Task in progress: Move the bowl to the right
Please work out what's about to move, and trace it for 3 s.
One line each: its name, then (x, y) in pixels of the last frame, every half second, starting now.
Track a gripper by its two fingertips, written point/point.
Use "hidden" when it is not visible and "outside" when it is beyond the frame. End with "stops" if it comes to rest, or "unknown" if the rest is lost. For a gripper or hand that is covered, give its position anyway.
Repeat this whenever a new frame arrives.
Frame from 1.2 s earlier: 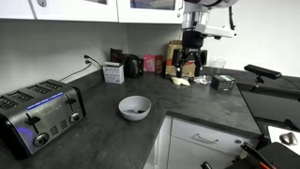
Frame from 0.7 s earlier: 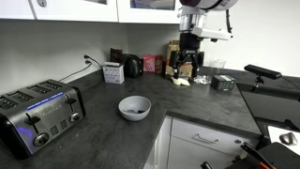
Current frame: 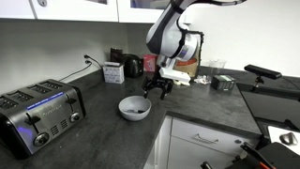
gray bowl: (135, 108) (134, 107) (133, 105) (133, 103) (140, 89) (144, 90) (145, 92)
black and white marker: (135, 111) (134, 110) (133, 109) (133, 106) (139, 92) (144, 92) (144, 93)
gripper: (161, 99)/(146, 97) (154, 108)/(142, 107) (149, 108)/(144, 108) (147, 104)/(147, 104) (154, 90)/(153, 89) (157, 91)/(157, 91) (158, 89)/(152, 87)

